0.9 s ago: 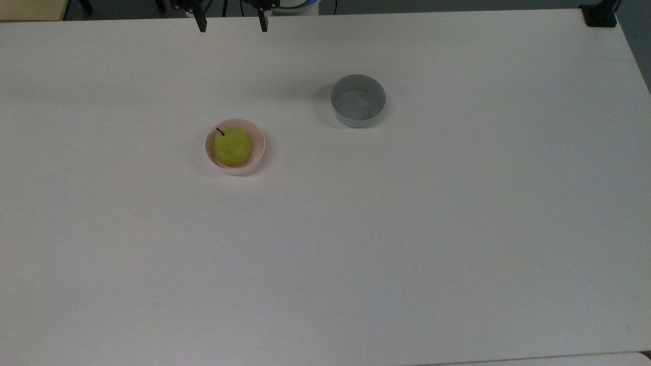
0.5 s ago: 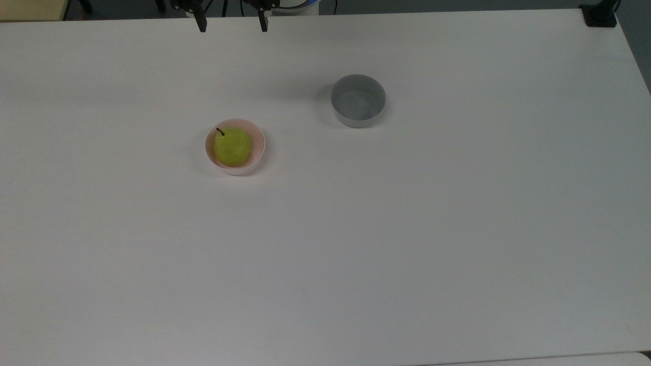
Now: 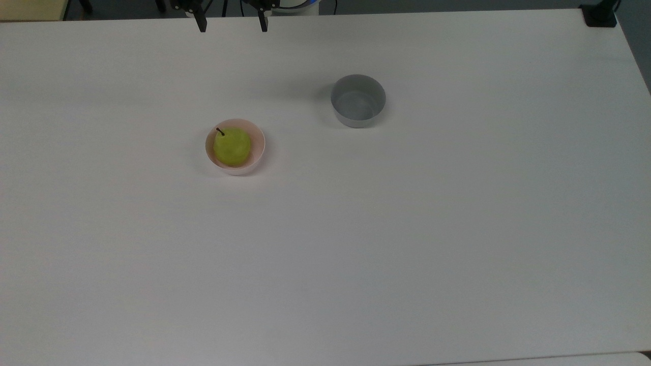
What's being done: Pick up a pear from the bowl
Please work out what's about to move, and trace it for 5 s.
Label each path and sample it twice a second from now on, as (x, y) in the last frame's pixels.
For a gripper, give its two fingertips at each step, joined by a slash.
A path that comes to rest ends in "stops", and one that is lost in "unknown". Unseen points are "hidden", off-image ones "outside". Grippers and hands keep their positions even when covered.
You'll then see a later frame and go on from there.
green pear: (232, 147) (232, 147) (232, 147) (232, 147) (232, 147) (232, 147) (233, 147) (230, 142) (211, 119) (151, 93) (108, 94)
gripper: (208, 31)/(264, 31) (204, 32)/(261, 31) (175, 50)/(232, 47) (186, 104)/(238, 102) (200, 135)/(248, 132) (207, 143)/(250, 140) (215, 153)/(247, 150) (214, 151)/(246, 149) (196, 123)/(232, 121) (132, 95)/(169, 93) (81, 89)/(117, 90)

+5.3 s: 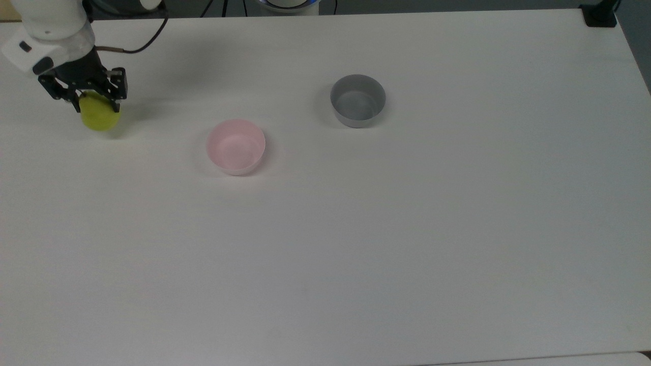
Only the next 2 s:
green pear: (99, 111) (108, 124) stops
gripper: (80, 113)/(114, 114) (88, 128)/(120, 128) (80, 125)/(126, 126) (79, 96)/(129, 99) (127, 29)/(183, 36)

